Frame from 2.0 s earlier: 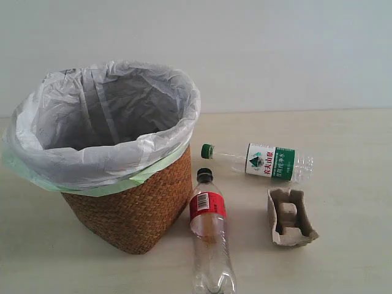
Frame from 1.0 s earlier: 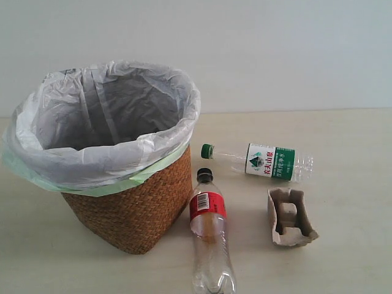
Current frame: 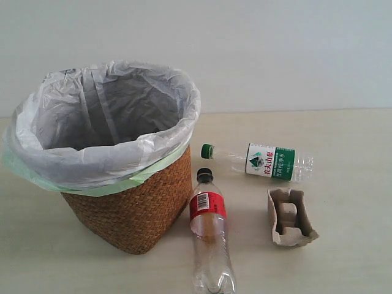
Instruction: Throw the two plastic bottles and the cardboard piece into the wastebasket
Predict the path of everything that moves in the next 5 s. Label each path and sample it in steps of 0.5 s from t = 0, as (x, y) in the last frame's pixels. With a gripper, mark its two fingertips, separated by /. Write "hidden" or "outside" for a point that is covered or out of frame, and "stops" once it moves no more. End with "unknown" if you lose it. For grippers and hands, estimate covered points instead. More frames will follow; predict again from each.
brown cardboard tray piece: (290, 218) (290, 218) (290, 218) (291, 219) (295, 222) hidden hidden (391, 141) hidden hidden hidden
robot's right gripper: outside (288, 155)/(325, 159) (270, 191)/(312, 191) (261, 215)/(302, 216) (268, 224)/(287, 222) (274, 175)/(295, 173) outside (382, 131)/outside (193, 24)/(240, 34) (289, 92)/(327, 72) (267, 139)/(289, 115)

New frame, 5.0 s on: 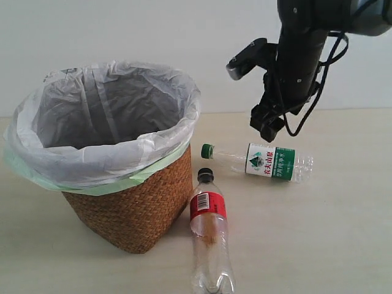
green-label water bottle: (261, 162) (261, 162) (261, 164) (282, 120) (339, 129) (318, 143) (228, 136) (139, 128) hidden hidden hidden
robot's right gripper: (267, 139)/(289, 115) (257, 167)/(274, 143) (257, 182)/(271, 163) (268, 151)/(291, 138) (314, 149)/(348, 141) outside (361, 151)/outside outside (263, 12)/(312, 4) (268, 134)/(312, 125) (226, 208)/(267, 215)

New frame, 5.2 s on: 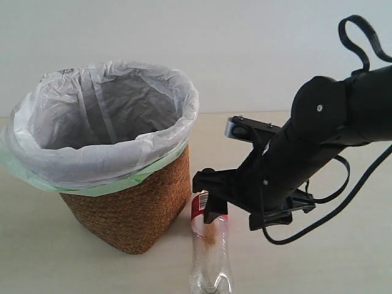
red-label cola bottle: (210, 236) (209, 236) (208, 236) (217, 235) hidden hidden hidden (76, 129) (80, 168) stops
robot's right gripper: (205, 218)/(246, 224) (189, 224)/(230, 229) (189, 241)/(229, 243) (197, 248)/(223, 249) (244, 213)/(271, 215) outside outside outside (295, 33)/(305, 33) (331, 115)/(334, 115) outside

